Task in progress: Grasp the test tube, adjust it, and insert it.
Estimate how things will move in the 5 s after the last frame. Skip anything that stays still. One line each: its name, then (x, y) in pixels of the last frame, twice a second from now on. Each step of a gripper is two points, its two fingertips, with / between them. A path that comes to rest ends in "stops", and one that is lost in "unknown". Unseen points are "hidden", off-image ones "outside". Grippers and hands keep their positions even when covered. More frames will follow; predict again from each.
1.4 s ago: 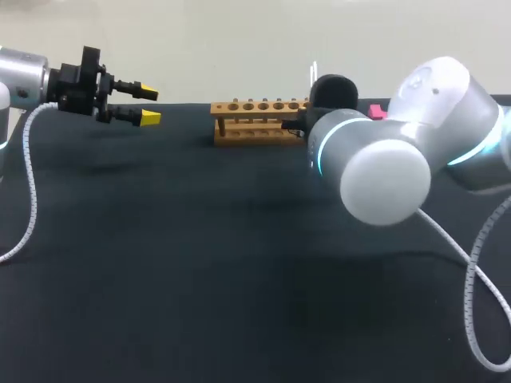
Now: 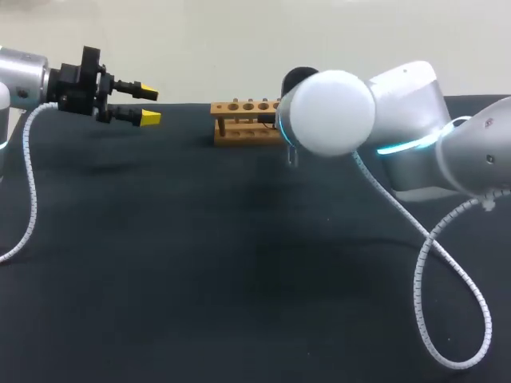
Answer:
clear glass test tube: (294, 118) (294, 122) (294, 127) (294, 130) (293, 129) (293, 129) (293, 128) (300, 126) (306, 123) stops
robot's right gripper: (286, 123)/(296, 124) (287, 126)/(296, 128) (286, 131)/(295, 132) (286, 136)/(295, 138) (286, 138)/(295, 140) (282, 137)/(292, 140) (286, 131)/(296, 133) (295, 126)/(305, 128) (299, 124)/(309, 126) stops

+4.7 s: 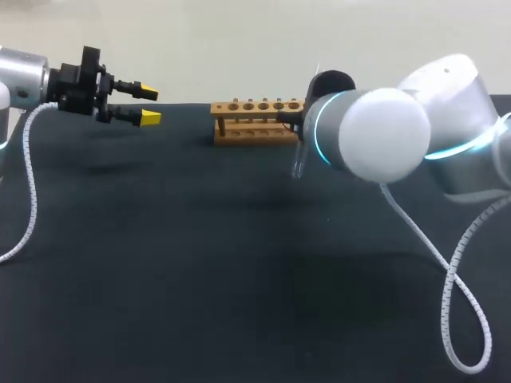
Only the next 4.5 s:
clear glass test tube: (308, 122) (309, 125) (313, 113) (318, 101) (315, 89) (308, 78) (300, 66) (299, 67) (297, 77) (295, 86)
robot's right gripper: (300, 124)/(310, 126) (300, 124)/(311, 126) (306, 115)/(316, 118) (312, 96)/(323, 97) (309, 66)/(320, 67) (297, 55)/(308, 55) (293, 55)/(303, 54) (293, 58)/(303, 57) (290, 68)/(301, 67) (289, 76)/(299, 76)

